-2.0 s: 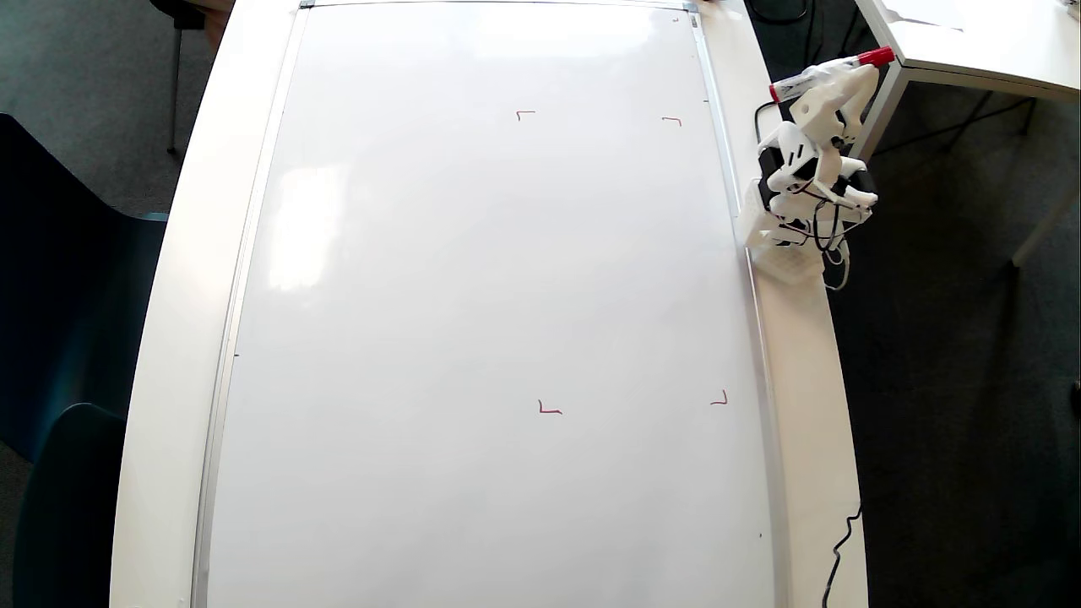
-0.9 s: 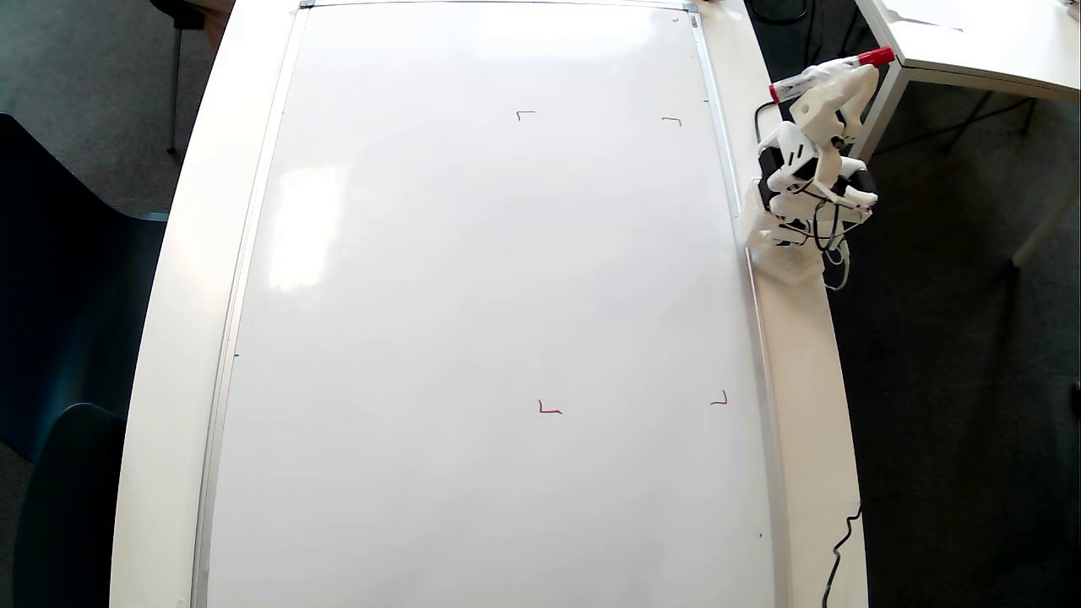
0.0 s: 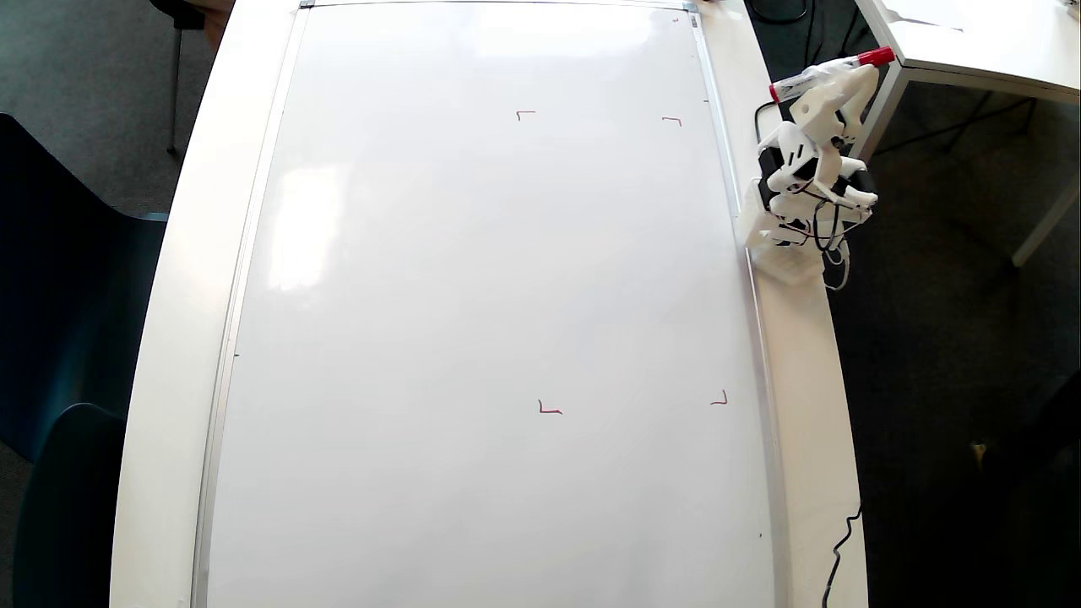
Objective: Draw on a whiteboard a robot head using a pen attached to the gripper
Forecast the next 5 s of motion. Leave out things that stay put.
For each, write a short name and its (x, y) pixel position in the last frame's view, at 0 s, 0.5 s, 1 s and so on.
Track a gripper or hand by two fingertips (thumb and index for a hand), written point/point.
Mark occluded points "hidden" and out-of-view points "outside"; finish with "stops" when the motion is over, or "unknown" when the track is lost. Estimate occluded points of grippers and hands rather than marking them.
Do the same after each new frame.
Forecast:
white marker with red end: (824, 76) (824, 76) (824, 76) (824, 76) (824, 76) (828, 56) (796, 47) (700, 103) (645, 176) (619, 230) (595, 263)
red marker cap: (877, 57) (878, 56) (972, 254) hidden hidden hidden hidden hidden hidden hidden hidden
human hand: outside (895, 74)/(878, 47) (984, 269)/(967, 263) (876, 549)/(860, 547) outside outside outside outside outside outside outside
gripper: (873, 68)/(873, 68) (873, 68)/(873, 68) (873, 68)/(873, 68) (873, 68)/(873, 68) (873, 68)/(873, 68) (867, 52)/(867, 52) outside (625, 52)/(625, 52) (626, 248)/(626, 248) (610, 291)/(610, 291) (584, 317)/(584, 317)

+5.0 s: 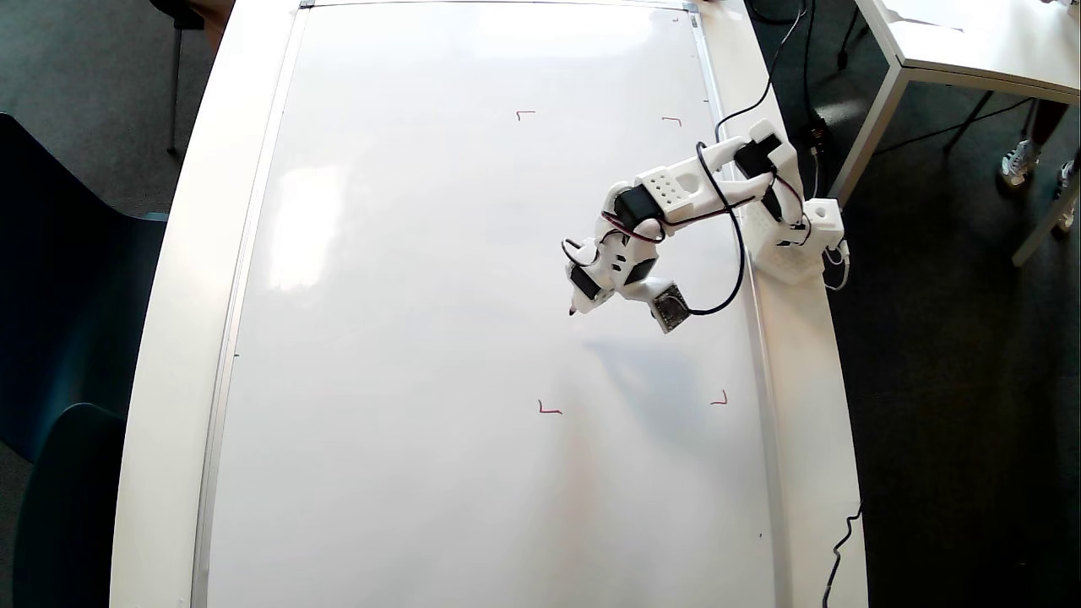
white marker with red end: (595, 263) (578, 284) (584, 285) (644, 270) (681, 257) (675, 213) (674, 167) (664, 133) (633, 122) (581, 113) (563, 136)
gripper: (584, 317)/(584, 317) (568, 334)/(568, 334) (583, 335)/(583, 335) (647, 319)/(647, 319) (690, 303)/(690, 303) (682, 267)/(682, 267) (671, 213)/(671, 213) (671, 181)/(671, 181) (630, 171)/(630, 171) (577, 162)/(577, 162) (562, 191)/(562, 191)

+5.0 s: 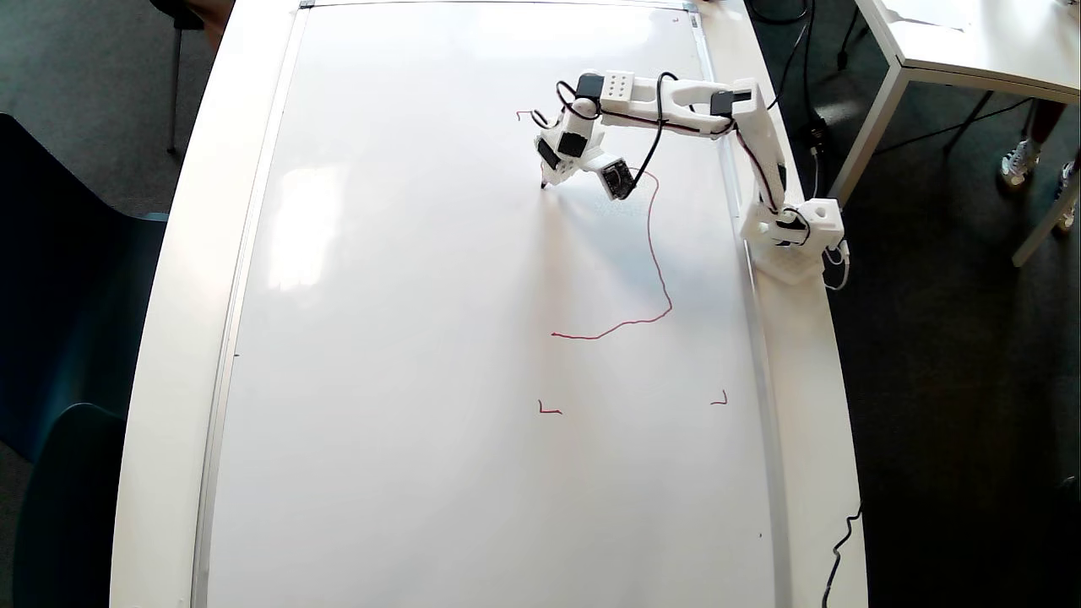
white marker with red end: (562, 139) (562, 210) (570, 266) (581, 272) (610, 232) (616, 243) (611, 258) (597, 264) (579, 254) (596, 237) (613, 243)
gripper: (562, 193)/(562, 193) (562, 260)/(562, 260) (570, 322)/(570, 322) (579, 329)/(579, 329) (610, 275)/(610, 275) (622, 290)/(622, 290) (621, 308)/(621, 308) (594, 322)/(594, 322) (583, 299)/(583, 299) (607, 280)/(607, 280) (623, 293)/(623, 293)

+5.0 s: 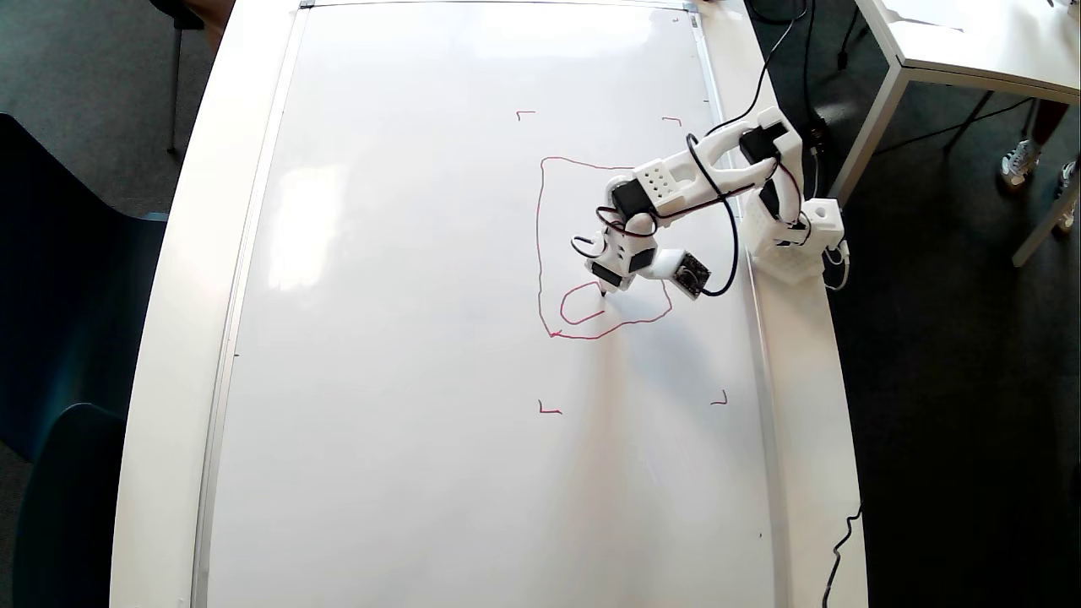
white marker with red end: (613, 245) (617, 218) (618, 191) (608, 167) (593, 169) (587, 175) (588, 175) (583, 165) (577, 154) (574, 148) (580, 162)
gripper: (622, 292)/(622, 292) (626, 303)/(626, 303) (623, 231)/(623, 231) (627, 206)/(627, 206) (605, 215)/(605, 215) (598, 222)/(598, 222) (597, 224)/(597, 224) (573, 225)/(573, 225) (573, 211)/(573, 211) (583, 189)/(583, 189) (605, 195)/(605, 195)

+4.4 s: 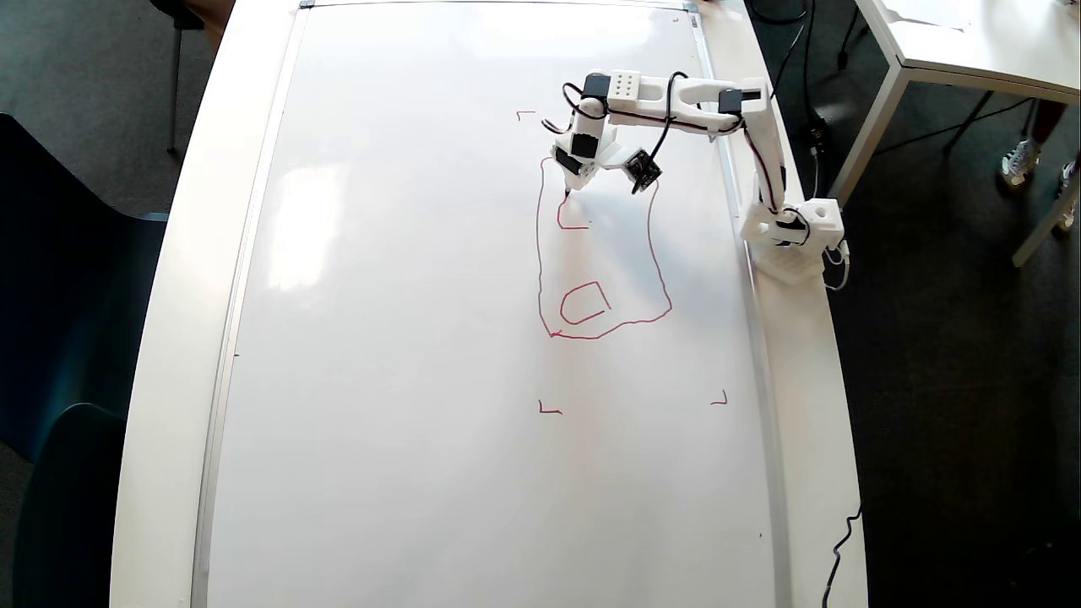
white marker with red end: (573, 145) (579, 159) (586, 173) (600, 173) (625, 172) (635, 193) (622, 204) (607, 212) (600, 203) (605, 189) (620, 186)
gripper: (582, 192)/(582, 192) (601, 192)/(601, 192) (604, 221)/(604, 221) (598, 212)/(598, 212) (651, 225)/(651, 225) (653, 239)/(653, 239) (650, 252)/(650, 252) (625, 261)/(625, 261) (609, 240)/(609, 240) (630, 232)/(630, 232) (648, 228)/(648, 228)

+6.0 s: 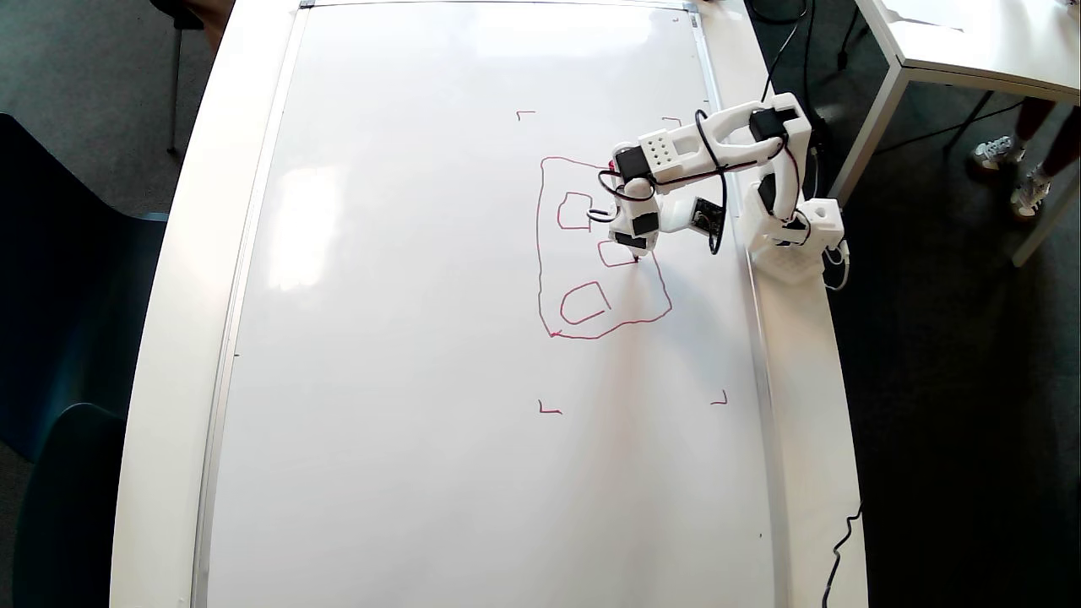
white marker with red end: (625, 211) (625, 204) (620, 186) (600, 153) (557, 179) (546, 196) (544, 202) (530, 204) (512, 206) (503, 207) (498, 208)
gripper: (645, 253)/(645, 253) (646, 244)/(646, 244) (642, 229)/(642, 229) (609, 200)/(609, 200) (552, 230)/(552, 230) (549, 245)/(549, 245) (551, 249)/(551, 249) (528, 256)/(528, 256) (517, 260)/(517, 260) (501, 275)/(501, 275) (498, 249)/(498, 249)

